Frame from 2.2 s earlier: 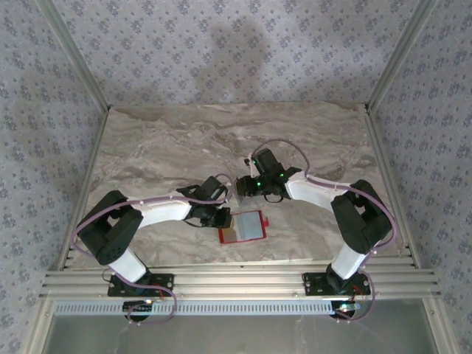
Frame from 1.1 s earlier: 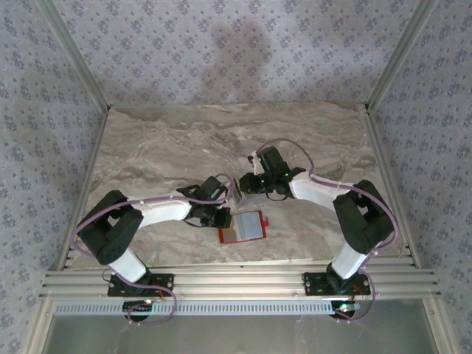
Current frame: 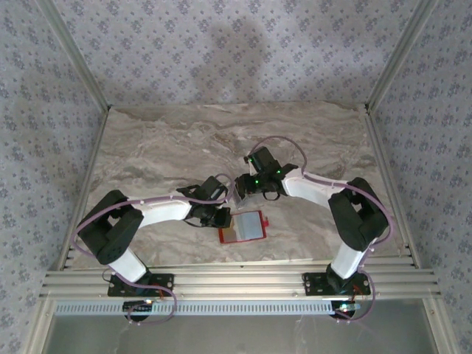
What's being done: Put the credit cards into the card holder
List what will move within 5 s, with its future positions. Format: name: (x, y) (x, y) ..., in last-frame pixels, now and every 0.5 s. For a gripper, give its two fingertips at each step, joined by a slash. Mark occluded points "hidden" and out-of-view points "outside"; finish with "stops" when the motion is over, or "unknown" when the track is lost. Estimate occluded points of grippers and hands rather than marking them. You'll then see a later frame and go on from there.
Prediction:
black credit card: (238, 187) (238, 187) (237, 188) (237, 187) (237, 187) (241, 185) (247, 183) (252, 183) (252, 185) (251, 192) (250, 206)
robot's right gripper: (241, 186)/(248, 185) (239, 188)/(245, 188) (234, 188)/(241, 188) (237, 187)/(242, 187) (238, 185)/(241, 186) (244, 181)/(245, 181) (250, 181)/(251, 181) (257, 180)/(258, 180) (259, 181)/(260, 181) (256, 185)/(257, 185) (252, 206)/(253, 206)

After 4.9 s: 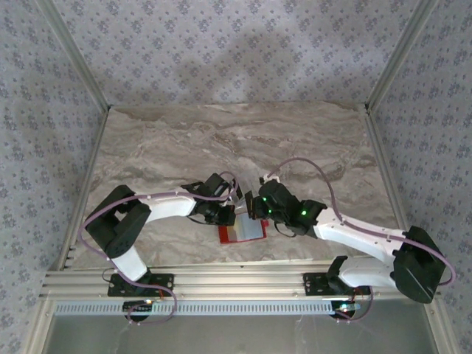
black credit card: (250, 205) (251, 213) (250, 218) (247, 222) (244, 225) (241, 226) (238, 225) (235, 226) stops
robot's left gripper: (233, 223)/(233, 223) (232, 223)/(232, 223) (228, 224)/(229, 224) (223, 224)/(224, 224) stops
robot's right gripper: (254, 203)/(255, 203) (254, 213)/(255, 213) (256, 215)/(257, 215) (252, 219)/(252, 219) (250, 221)/(250, 221) (248, 223)/(248, 223) (245, 220)/(245, 220) (242, 223)/(243, 224) stops

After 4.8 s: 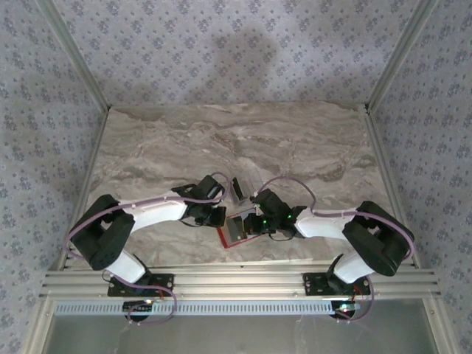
robot's right gripper: (245, 227)/(245, 227) (241, 225)/(242, 225) (239, 227)/(240, 227) (241, 224)/(241, 224) (241, 224)/(242, 224) (240, 226)/(240, 226) (237, 228)/(238, 228) (243, 221)/(252, 219) (247, 214)/(253, 212) (246, 216)/(253, 214) (246, 216)/(246, 215)

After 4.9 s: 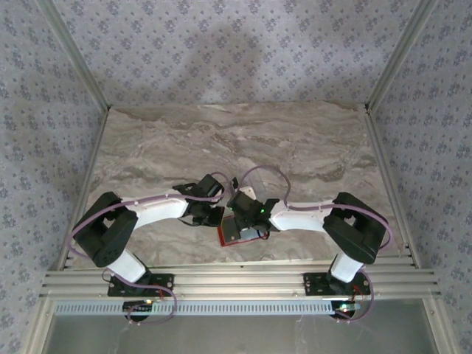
robot's right gripper: (246, 216)/(247, 215) (238, 216)/(239, 215) (226, 221)/(231, 219) (219, 224)/(230, 221) (218, 219)/(232, 214) (234, 226)/(237, 224) (228, 226)/(235, 224) (235, 187)/(248, 184) (234, 187)/(247, 184) (233, 188)/(245, 186) (229, 190)/(240, 188)

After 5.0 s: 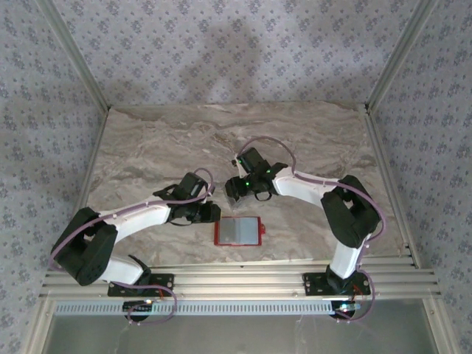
clear plastic card stand: (242, 190) (241, 191) (241, 191) (243, 190) (249, 189) stops
black credit card: (233, 190) (232, 191) (232, 191) (235, 190) (240, 187) (243, 187) (245, 186) (251, 183) (257, 181) (257, 190) (249, 207)
black credit card: (232, 191) (232, 192) (232, 192) (234, 190) (239, 188) (242, 187) stops
robot's left gripper: (214, 217)/(219, 217) (214, 217)/(219, 216) (219, 202)/(220, 202) (228, 197)/(228, 197) (236, 192)/(236, 192) (237, 193)/(237, 193) (237, 193)/(237, 193) (237, 193)/(237, 193) (236, 194)/(236, 194) (228, 190)/(233, 188) (210, 209)/(220, 208)
robot's right gripper: (229, 190)/(240, 188) (230, 188)/(237, 187) (230, 187)/(237, 187) (233, 188)/(240, 188) (239, 189)/(245, 188) (241, 187)/(246, 187) (243, 186)/(246, 186) (251, 184)/(251, 184) (260, 180)/(260, 180) (262, 190)/(262, 190) (252, 208)/(252, 208)

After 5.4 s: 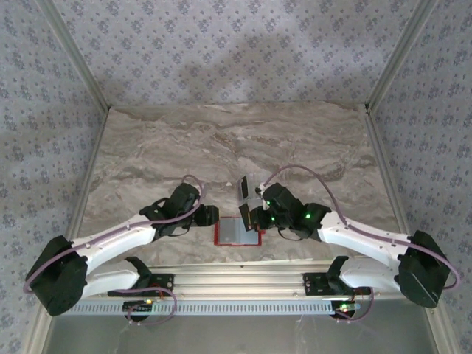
black credit card: (246, 217) (246, 225) (247, 229) (245, 231) (242, 230) (241, 229) (240, 228) (240, 228) (236, 228) (233, 229) (230, 229)
robot's left gripper: (207, 214)/(217, 214) (211, 218)/(221, 219) (216, 223)/(224, 224) (216, 224)/(223, 225) (217, 224)/(223, 224) stops
robot's right gripper: (251, 217)/(251, 216) (250, 224)/(250, 223) (250, 227)/(250, 227) (248, 229)/(248, 229) (247, 228)/(247, 228) (244, 225)/(244, 225) (245, 225)/(245, 225) (245, 226)/(245, 226) (242, 227)/(243, 227) (238, 228)/(238, 228) (235, 230)/(237, 230)

